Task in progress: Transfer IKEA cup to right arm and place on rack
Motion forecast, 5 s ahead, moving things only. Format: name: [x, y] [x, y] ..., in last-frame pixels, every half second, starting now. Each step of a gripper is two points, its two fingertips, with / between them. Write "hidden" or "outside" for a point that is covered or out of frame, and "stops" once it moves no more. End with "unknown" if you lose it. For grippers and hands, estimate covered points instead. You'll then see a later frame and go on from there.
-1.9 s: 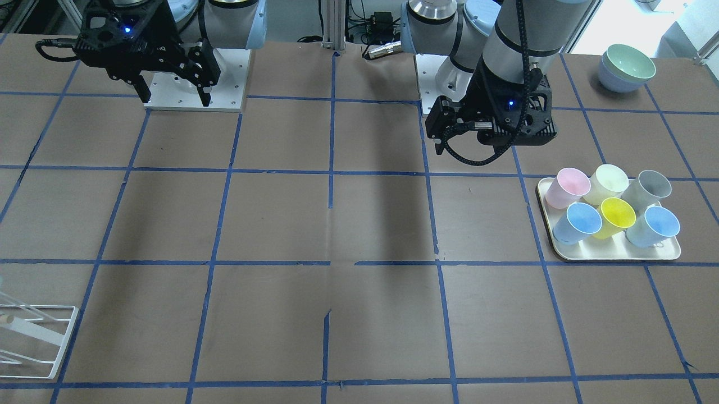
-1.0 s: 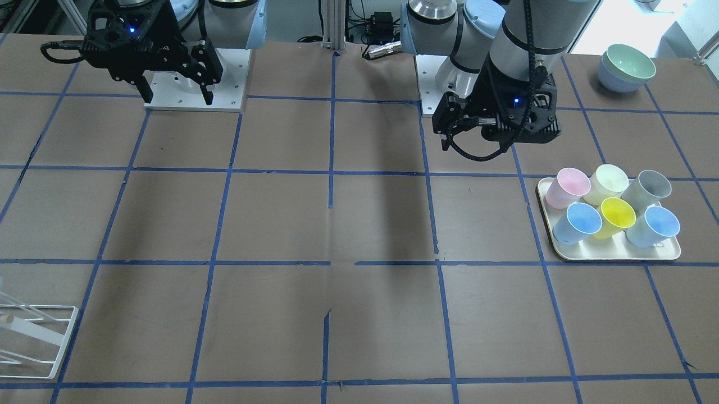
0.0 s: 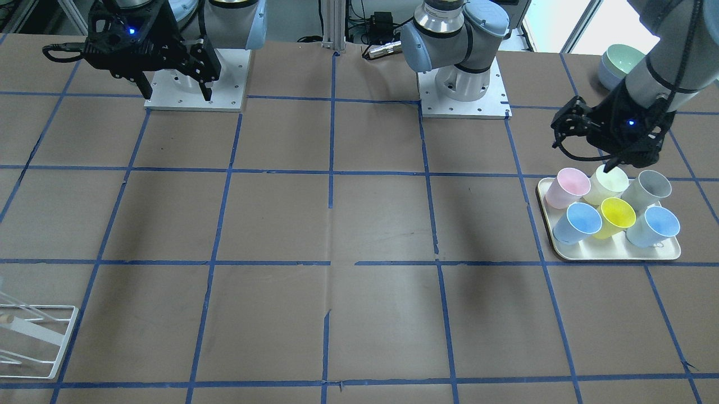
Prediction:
pale whitish-green plastic cup: [607, 184] [607, 184] [607, 184] [607, 184] [607, 184] [607, 184] [607, 184] [608, 182] [609, 180] [604, 168] [595, 144]
robot's left gripper: [602, 168]/[555, 146] [647, 192]/[607, 166] [639, 196]/[607, 169] [644, 202]/[615, 174] [643, 204]/[615, 178] [635, 206]/[611, 182] [631, 204]/[612, 185] [622, 198]/[617, 193] [624, 192]/[624, 191] [634, 176]/[633, 175] [621, 154]/[621, 153]
robot's right gripper: [209, 98]/[155, 96] [207, 98]/[153, 96] [206, 98]/[152, 96] [206, 99]/[152, 97] [207, 98]/[153, 95] [206, 94]/[152, 91] [206, 92]/[153, 90] [206, 91]/[153, 88] [206, 90]/[153, 88] [207, 89]/[154, 86] [207, 73]/[153, 71]

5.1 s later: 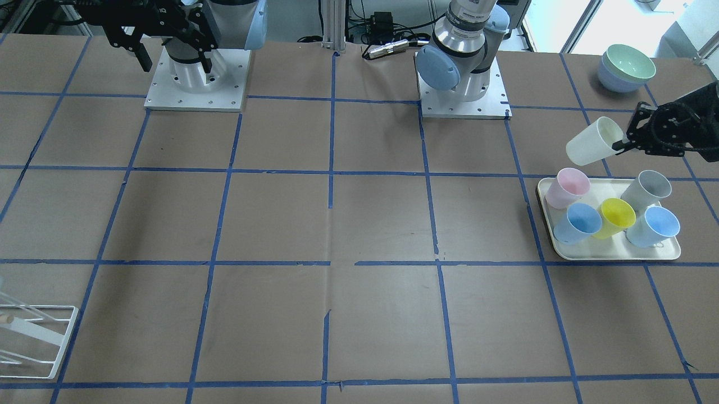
pale whitish-green plastic cup: [594, 141] [530, 129] [472, 106] [415, 82] [385, 70] [355, 58] [346, 55] [341, 53] stops
robot's left gripper: [615, 152]/[614, 151] [549, 140]/[548, 139] [477, 125]/[477, 124] [430, 99]/[430, 98] [390, 84]/[390, 83] [368, 76]/[368, 75] [361, 71]/[361, 70] [356, 71]/[356, 70] stops
robot's right gripper: [209, 71]/[155, 70] [238, 61]/[188, 66] [286, 44]/[244, 65] [290, 27]/[265, 64] [281, 28]/[277, 72] [278, 30]/[286, 75] [282, 42]/[289, 85] [305, 35]/[309, 77] [314, 28]/[316, 69] [320, 29]/[321, 65] [322, 29]/[323, 60]

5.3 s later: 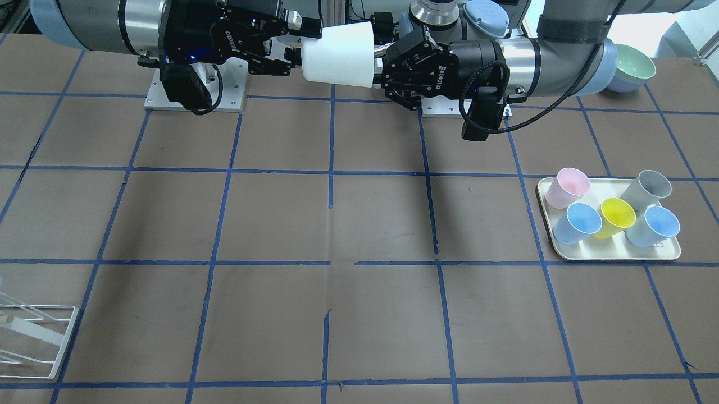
pale whitish-green plastic cup: [339, 54] [334, 55] [325, 59] [275, 90] [225, 122] [171, 139] [118, 156] [70, 178] [38, 203] [18, 228] [1, 252]
robot's left gripper: [352, 75]/[352, 74] [353, 80]/[352, 69] [363, 93]/[363, 47] [369, 91]/[369, 40] [380, 95]/[371, 46] [421, 127]/[395, 91] [456, 153]/[414, 138] [493, 155]/[443, 152] [507, 158]/[456, 158] stops
robot's right gripper: [324, 32]/[325, 58] [320, 31]/[322, 58] [302, 31]/[305, 59] [242, 54]/[252, 80] [216, 91]/[212, 108] [176, 112]/[155, 122] [125, 121]/[90, 133] [83, 143]/[43, 156] [38, 170]/outside [10, 199]/outside outside

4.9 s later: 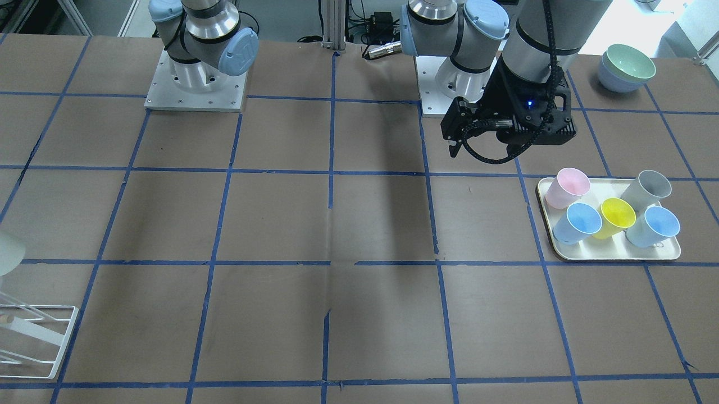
pale whitish-green plastic cup: [1, 250] [0, 262] [2, 269] [4, 274] [7, 279] [12, 281] [15, 284] [18, 291] stops
robot's right gripper: outside outside outside outside [5, 252]/outside [11, 255]/outside [14, 260]/outside [20, 258]/outside [18, 231]/outside [56, 154]/[3, 156] [125, 99]/[71, 97]

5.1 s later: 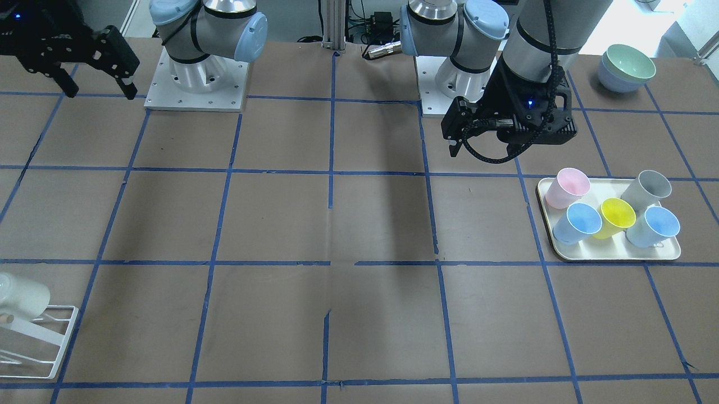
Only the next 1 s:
robot's right gripper: [135, 97]/[81, 94] [195, 93]/[142, 92] [210, 100]/[159, 96]

